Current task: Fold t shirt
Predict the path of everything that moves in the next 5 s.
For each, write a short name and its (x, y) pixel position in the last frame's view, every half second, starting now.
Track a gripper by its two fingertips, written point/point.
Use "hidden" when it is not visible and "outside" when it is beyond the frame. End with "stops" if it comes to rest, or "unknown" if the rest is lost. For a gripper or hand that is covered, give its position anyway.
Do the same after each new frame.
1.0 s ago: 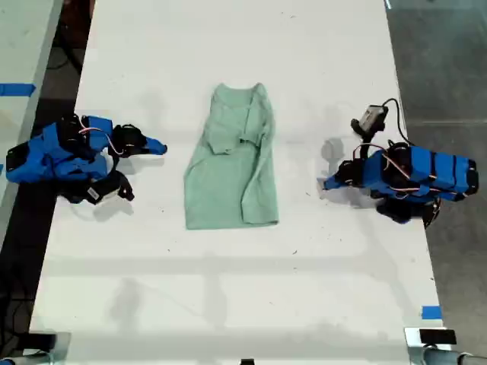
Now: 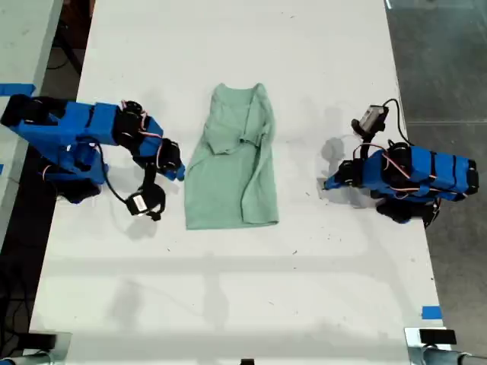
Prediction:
robot's left gripper: (179, 176)/(181, 176) (186, 199)/(197, 201) (188, 196)/(194, 196) (184, 187)/(184, 187) (213, 169)/(214, 169) (232, 187)/(241, 190) (229, 163)/(236, 165) (164, 133)/(164, 133) (169, 168)/(169, 168) stops

